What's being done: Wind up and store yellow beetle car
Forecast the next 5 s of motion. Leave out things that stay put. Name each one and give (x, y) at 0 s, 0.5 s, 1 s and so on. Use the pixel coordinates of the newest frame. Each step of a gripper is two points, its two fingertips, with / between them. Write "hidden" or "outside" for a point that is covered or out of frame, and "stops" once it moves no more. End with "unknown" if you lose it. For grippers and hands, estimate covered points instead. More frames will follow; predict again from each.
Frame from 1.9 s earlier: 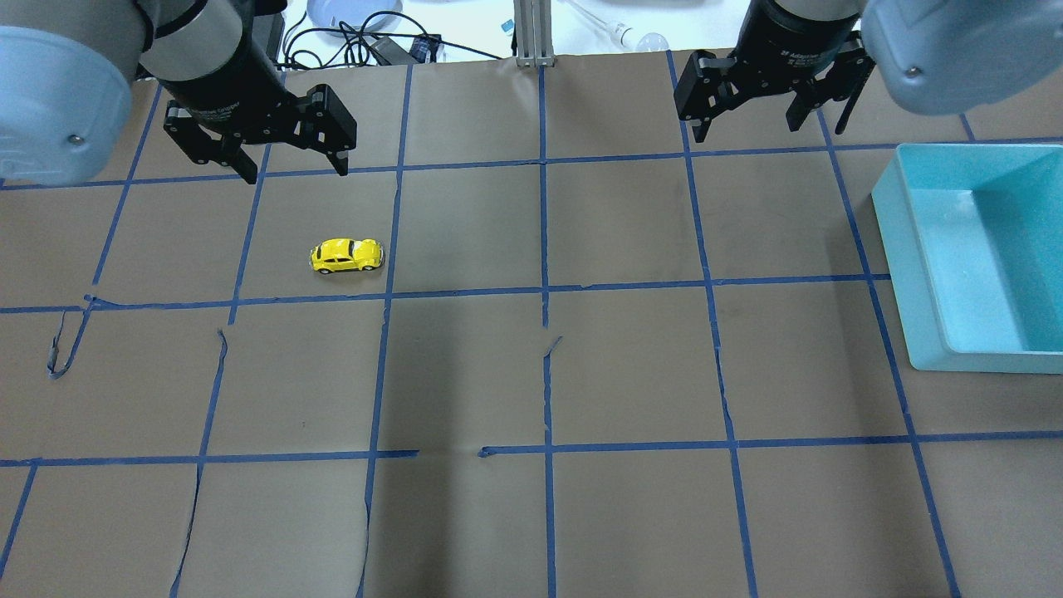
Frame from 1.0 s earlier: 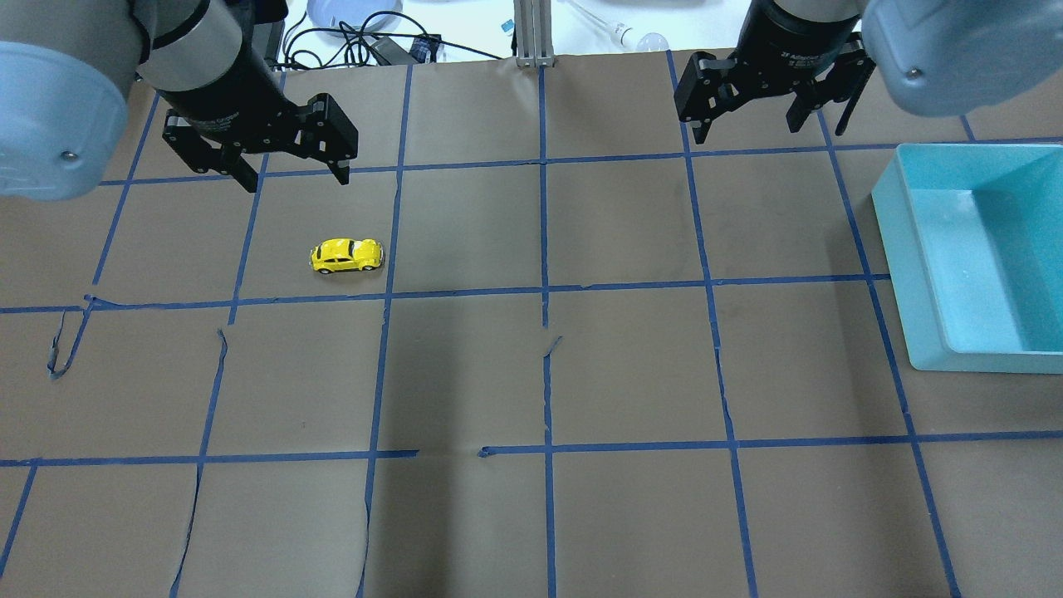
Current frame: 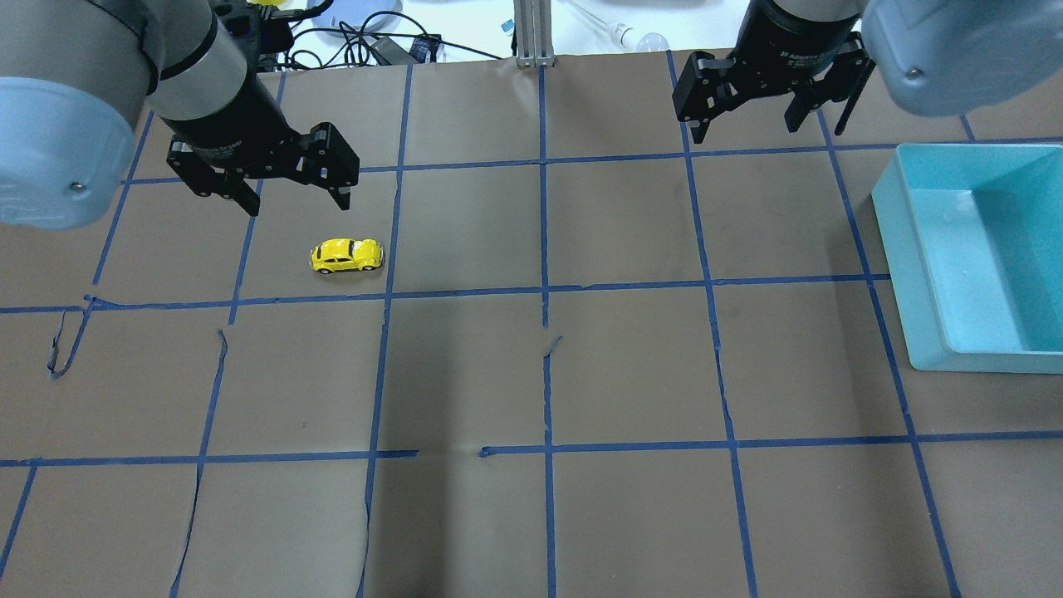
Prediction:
robot's left gripper: (261, 209)/(343, 202) (251, 206)/(334, 202) (243, 203)/(327, 202) (242, 199)/(324, 203) (266, 194)/(328, 225) (315, 186)/(331, 237) (332, 196)/(327, 246) (340, 212)/(334, 261) (338, 218)/(333, 265) (341, 231)/(342, 276) (345, 237)/(344, 272)

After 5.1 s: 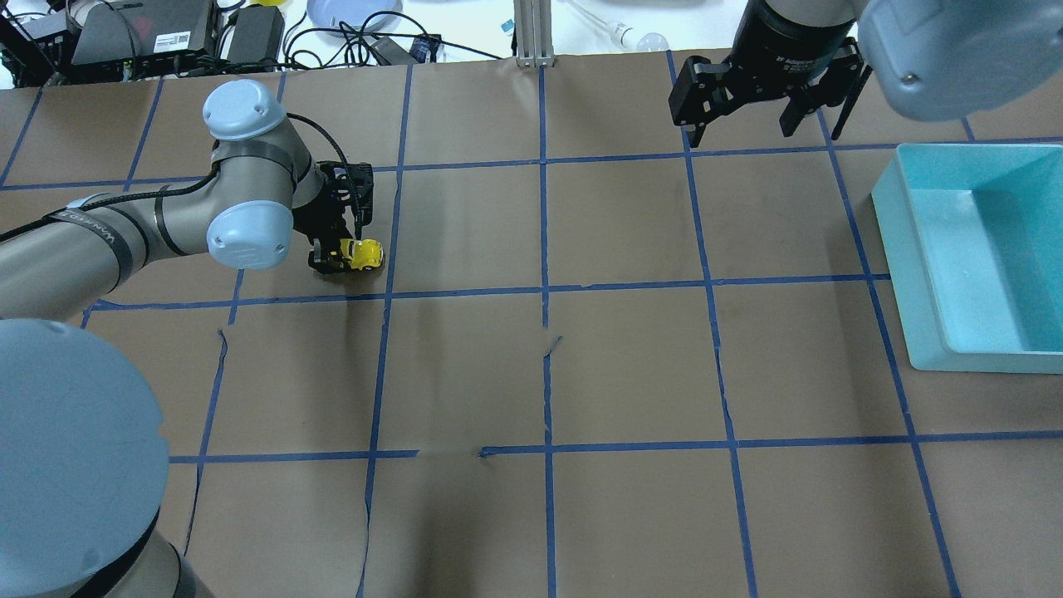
yellow beetle toy car: (347, 256) (340, 254) (308, 255) (277, 256) (269, 257) (367, 249) (540, 234) (661, 223) (755, 213) (832, 204) (832, 204)
robot's left gripper: (346, 240)/(344, 269) (340, 241)/(339, 264) (308, 243)/(306, 265) (272, 246)/(270, 268) (258, 240)/(255, 271) (256, 232)/(252, 270) (272, 213)/(272, 253) (290, 187)/(302, 227) (304, 185)/(337, 222) (287, 191)/(348, 217) (247, 202)/(323, 204)
robot's right gripper: (695, 139)/(781, 129) (695, 138)/(781, 128) (695, 139)/(781, 129) (695, 138)/(782, 129) (695, 139)/(782, 129) (696, 138)/(782, 129) (696, 139)/(782, 129) (696, 139)/(783, 129) (696, 138)/(783, 128) (714, 116)/(803, 107) (725, 105)/(813, 94)

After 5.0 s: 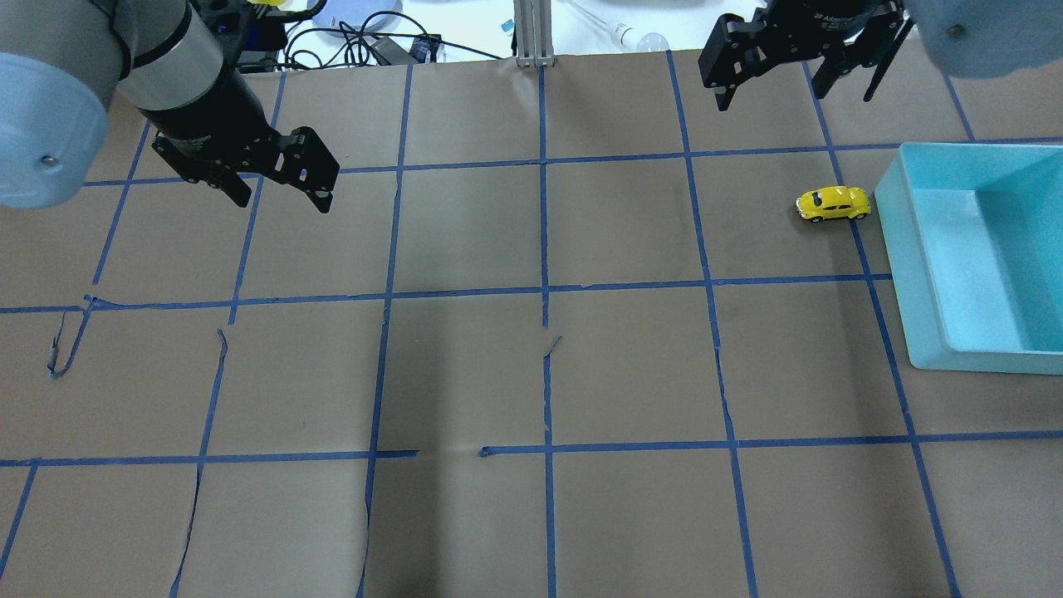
yellow beetle toy car: (832, 204) (832, 204) (832, 204) (832, 204) (832, 204) (832, 204) (832, 204) (832, 204) (832, 204) (834, 196) (850, 178)
robot's right gripper: (724, 103)/(813, 92) (744, 153)/(821, 133) (743, 221)/(807, 200) (736, 249)/(775, 212) (769, 246)/(779, 197) (816, 218)/(805, 165) (839, 213)/(824, 164) (843, 219)/(828, 175) (841, 223)/(828, 185) (836, 202)/(829, 179) (843, 175)/(836, 149)

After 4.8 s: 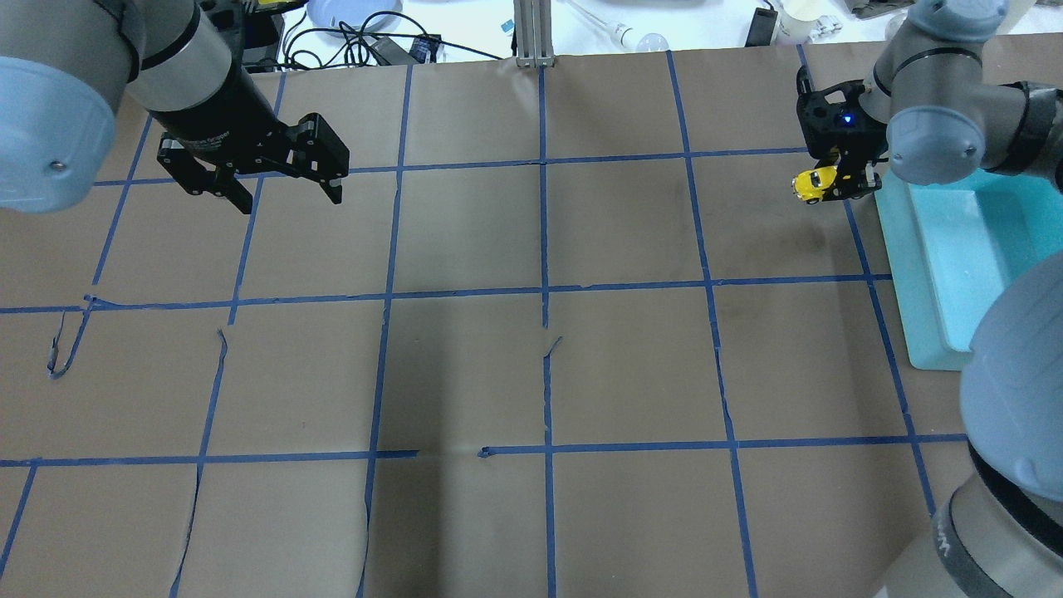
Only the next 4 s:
yellow beetle toy car: (829, 183) (891, 169) (954, 207) (997, 253) (984, 275) (977, 281) stops
robot's right gripper: (833, 182)/(826, 157) (891, 178)/(883, 150) (993, 208)/(983, 181) (1004, 262)/(995, 236) (1007, 292)/(993, 252) (1015, 256)/(1003, 197) (927, 226)/(940, 163) (771, 219)/(832, 171) (711, 189)/(797, 169)

